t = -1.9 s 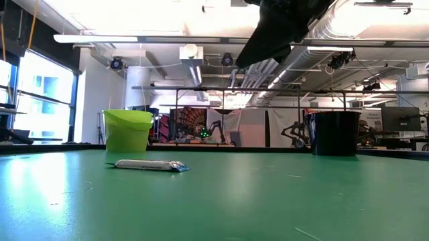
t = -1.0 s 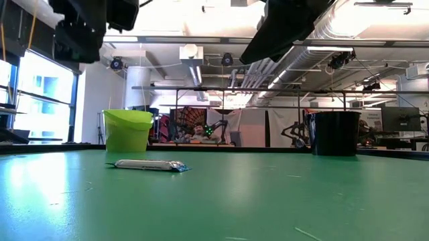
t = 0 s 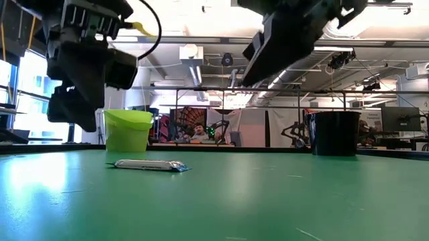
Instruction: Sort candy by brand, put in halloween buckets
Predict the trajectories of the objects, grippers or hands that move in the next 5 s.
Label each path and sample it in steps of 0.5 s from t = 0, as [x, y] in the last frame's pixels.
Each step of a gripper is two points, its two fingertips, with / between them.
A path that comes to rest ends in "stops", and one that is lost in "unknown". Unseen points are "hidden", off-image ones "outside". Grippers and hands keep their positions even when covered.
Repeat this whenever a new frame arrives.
silver and blue wrapped candy bar: [149, 165] [149, 165] [149, 165] [150, 165] [156, 166] [163, 166] [160, 166] [158, 165] [149, 162] [144, 158] [140, 153]
robot's left gripper: [91, 129]/[98, 109] [94, 152]/[105, 134] [101, 168]/[113, 150] [101, 169]/[112, 152] [102, 170]/[113, 152] [102, 169]/[113, 151] [106, 168]/[118, 150] [108, 167]/[120, 149] [115, 164]/[127, 146] [116, 159]/[128, 139] [129, 152]/[139, 134]
robot's right gripper: [245, 84]/[245, 84] [215, 122]/[215, 122] [208, 136]/[208, 136] [193, 165]/[193, 165] [186, 159]/[186, 159] [195, 154]/[195, 154] [178, 155]/[178, 155] [193, 156]/[193, 156] [175, 171]/[175, 171] [166, 169]/[166, 169] [162, 165]/[162, 165]

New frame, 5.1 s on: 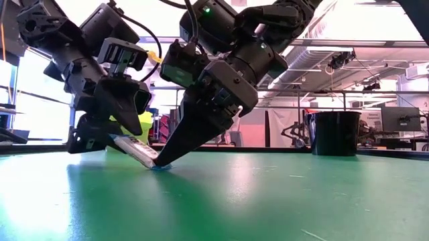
silver and blue wrapped candy bar: [139, 152] [143, 151] [142, 129] hidden hidden hidden hidden hidden hidden hidden hidden
robot's left gripper: [129, 152]/[138, 137] [136, 145]/[137, 144] [135, 123]/[135, 121] [82, 32]/[82, 29] outside outside outside outside outside outside outside
robot's right gripper: [161, 164]/[161, 164] [161, 164]/[161, 164] [161, 108]/[161, 108] [161, 105]/[161, 105] [162, 106]/[162, 106] [165, 110]/[165, 110] [165, 110]/[165, 110] [168, 113]/[168, 113] [167, 112]/[167, 112] [166, 88]/[166, 88] [177, 68]/[177, 68]

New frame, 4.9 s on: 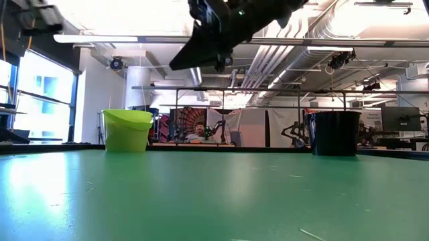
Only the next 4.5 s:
robot's left gripper: outside [132, 2]/[132, 2] [178, 22]/[178, 22] [166, 40]/[166, 40] [138, 57]/[138, 57] [121, 82]/[121, 82] [116, 69]/[116, 69] [119, 76]/[119, 76] stops
robot's right gripper: [171, 68]/[171, 68] [219, 66]/[219, 66] [256, 74]/[256, 74] [269, 72]/[269, 72] [296, 78]/[296, 78] [323, 79]/[323, 79] [328, 70]/[328, 70] [324, 82]/[324, 82] stops

